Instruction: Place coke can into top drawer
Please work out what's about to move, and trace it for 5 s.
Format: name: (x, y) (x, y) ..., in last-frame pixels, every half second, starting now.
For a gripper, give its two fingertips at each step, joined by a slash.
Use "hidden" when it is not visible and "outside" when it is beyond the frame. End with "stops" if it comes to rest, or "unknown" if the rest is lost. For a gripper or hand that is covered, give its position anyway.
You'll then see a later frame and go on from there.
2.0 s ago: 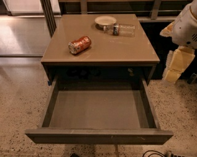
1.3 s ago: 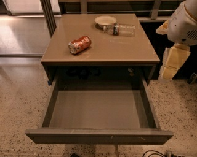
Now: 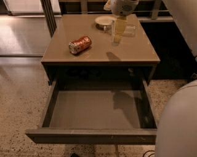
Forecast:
robot gripper with yellow fingers: (115, 45)/(104, 8) (103, 45)/(91, 10) (90, 49)/(76, 16) (83, 54)/(69, 23) (84, 57)/(72, 29) (86, 58)/(75, 32) (86, 58)/(75, 32) (84, 56)/(77, 37) (82, 55)/(79, 42) (83, 54)/(80, 43) (79, 55)/(76, 42)

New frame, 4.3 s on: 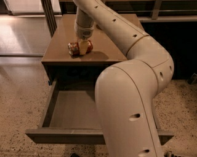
red coke can: (80, 48) (78, 47) (73, 47) (73, 53) (73, 59) (79, 76) (86, 93) (93, 98) (99, 103) (102, 105) (102, 105)
robot gripper with yellow fingers: (83, 55)/(79, 43) (81, 55)/(78, 42) (75, 56)/(73, 42) (75, 63)/(73, 48) (75, 70)/(74, 54) (81, 86)/(80, 72) (87, 102)/(87, 89) (93, 107)/(94, 95) (98, 111)/(99, 99) (101, 114)/(101, 102) (100, 114)/(101, 102)

